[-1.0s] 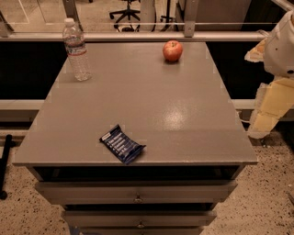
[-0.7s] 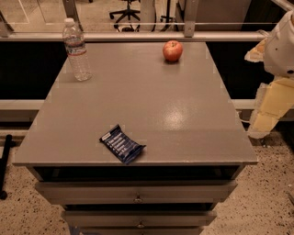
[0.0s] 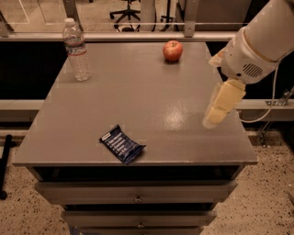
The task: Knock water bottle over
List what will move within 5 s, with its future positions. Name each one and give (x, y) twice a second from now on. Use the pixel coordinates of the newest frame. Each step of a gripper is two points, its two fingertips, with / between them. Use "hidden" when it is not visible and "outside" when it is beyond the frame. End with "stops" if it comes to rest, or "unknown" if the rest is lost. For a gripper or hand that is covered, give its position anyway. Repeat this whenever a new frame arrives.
clear plastic water bottle: (77, 51) (77, 51) (77, 51) (77, 51) (77, 51) (77, 51) (77, 51) (77, 51) (77, 51) (76, 51) (87, 49)
robot gripper with yellow fingers: (208, 125)/(211, 62) (177, 114)/(184, 56) (166, 110)/(177, 55) (138, 97)/(150, 52) (111, 84)/(123, 49) (88, 74)/(100, 47) (76, 70)/(87, 44) (64, 67)/(75, 43) (54, 67)/(67, 43) (56, 61)/(66, 44) (73, 55)/(79, 44)

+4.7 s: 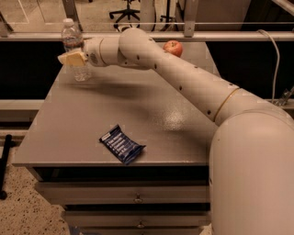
clear plastic water bottle: (76, 51) (92, 47) (107, 46) (120, 46) (133, 46) (136, 66) (133, 78) (128, 87) (125, 92) stops
robot gripper with yellow fingers: (60, 58)/(67, 47) (79, 53)/(85, 43) (95, 54)/(100, 42) (110, 56)/(114, 43) (125, 59)/(128, 45) (134, 80)/(135, 64) (134, 93)/(135, 75) (130, 101)/(130, 83) (131, 110)/(123, 82) (134, 115)/(119, 78) (137, 114)/(124, 77)

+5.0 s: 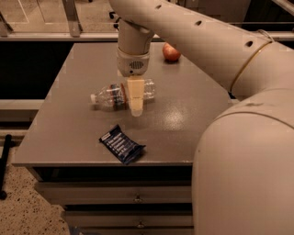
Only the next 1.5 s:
robot gripper with yellow fingers: (137, 114)/(124, 77) (147, 109)/(142, 68) (157, 103)/(160, 58) (163, 100)/(172, 52)

